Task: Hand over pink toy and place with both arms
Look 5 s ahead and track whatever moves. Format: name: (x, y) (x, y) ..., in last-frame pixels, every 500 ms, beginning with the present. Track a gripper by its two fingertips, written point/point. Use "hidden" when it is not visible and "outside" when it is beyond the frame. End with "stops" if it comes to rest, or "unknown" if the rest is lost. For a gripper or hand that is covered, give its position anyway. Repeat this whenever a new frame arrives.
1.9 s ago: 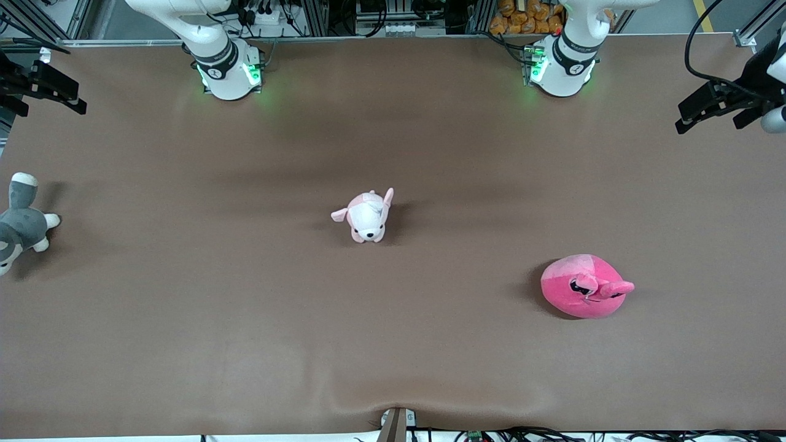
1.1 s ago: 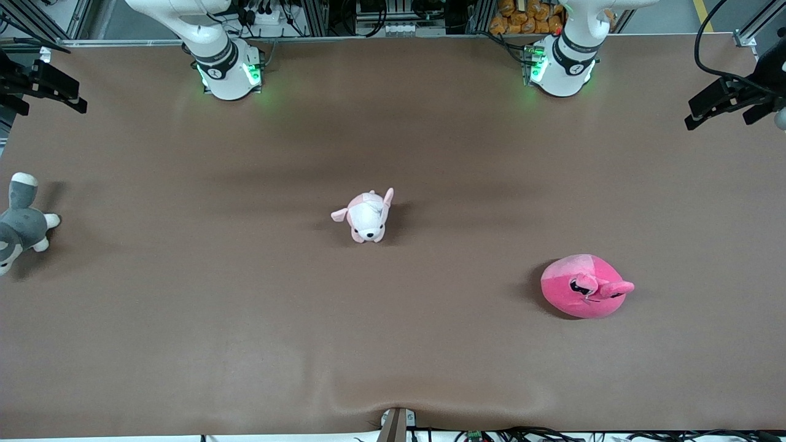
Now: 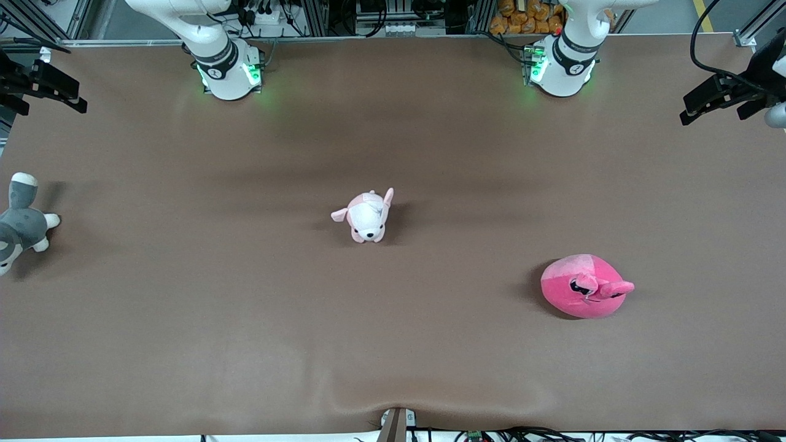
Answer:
robot's left gripper: (686, 124)/(740, 117) (686, 124)/(740, 117) (684, 125)/(738, 118) (680, 129)/(733, 123) (675, 139)/(727, 132) (663, 171)/(708, 156) (661, 187)/(692, 156) (660, 215)/(678, 176) (661, 235)/(664, 193) (660, 258)/(652, 216) (647, 284)/(636, 244)
robot's right gripper: (30, 110)/(84, 108) (30, 110)/(84, 108) (30, 110)/(84, 108) (30, 110)/(84, 108) (30, 110)/(84, 108) (30, 110)/(84, 108) (34, 120)/(86, 118) (31, 124)/(83, 123) (30, 124)/(83, 123) (30, 124)/(83, 123) (84, 120)/(121, 131)

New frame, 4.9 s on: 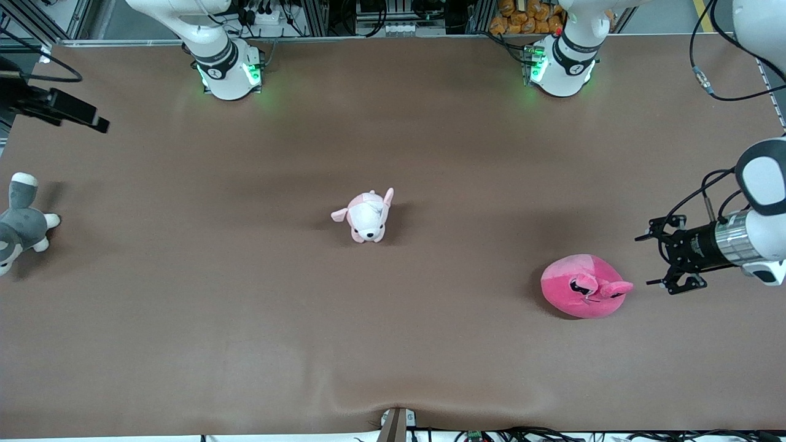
bright pink round plush toy: (585, 286) (585, 286) (585, 286) (585, 286) (585, 286) (575, 286) (543, 265) (470, 233) (437, 213) (419, 206) (407, 214)
robot's left gripper: (649, 280)/(638, 240) (644, 293)/(632, 253) (632, 298)/(619, 260) (627, 298)/(616, 268) (620, 288)/(618, 283) (612, 290)/(611, 286) (576, 259)/(575, 254) (499, 222)/(498, 218) (444, 194)/(443, 189) (432, 187)/(430, 182) (431, 188)/(430, 183)
robot's right gripper: (65, 121)/(107, 128) (153, 128)/(182, 149) (168, 132)/(196, 154) (198, 140)/(223, 167) (201, 142)/(224, 170) (214, 143)/(234, 174) (251, 149)/(257, 190) (336, 152)/(328, 198) (378, 161)/(372, 203) (395, 177)/(387, 208) (391, 196)/(388, 203)

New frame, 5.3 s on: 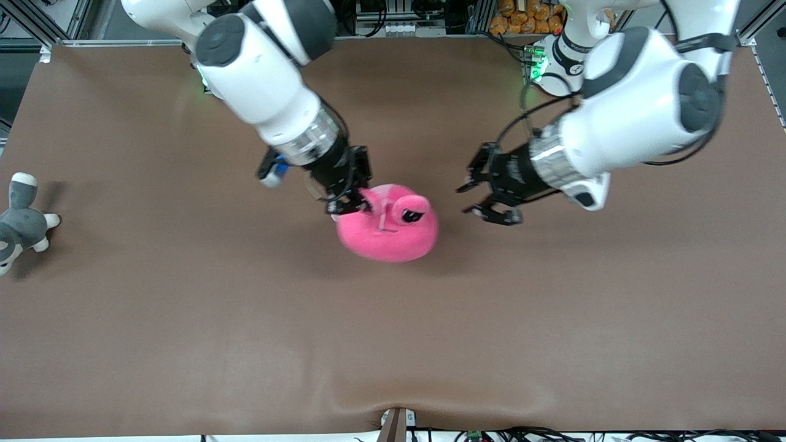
bright pink round plush toy: (387, 223) (299, 244) (197, 241) (171, 241) stops
robot's left gripper: (465, 206)/(460, 188) (563, 211)/(568, 165) (636, 209)/(662, 173) (675, 203)/(717, 182) (692, 186)/(745, 174) (683, 150)/(736, 141) (658, 130)/(709, 121) (657, 130)/(707, 121) (656, 129)/(707, 122) (663, 129)/(715, 122) (662, 128)/(714, 122)
robot's right gripper: (372, 204)/(370, 209) (272, 223)/(270, 228) (146, 237)/(145, 243) (136, 232)/(136, 237) (140, 225)/(141, 230) (119, 210)/(123, 235) (62, 156)/(77, 193) (72, 98)/(114, 129) (22, 113)/(75, 124) (30, 88)/(80, 93) (19, 100)/(71, 105)

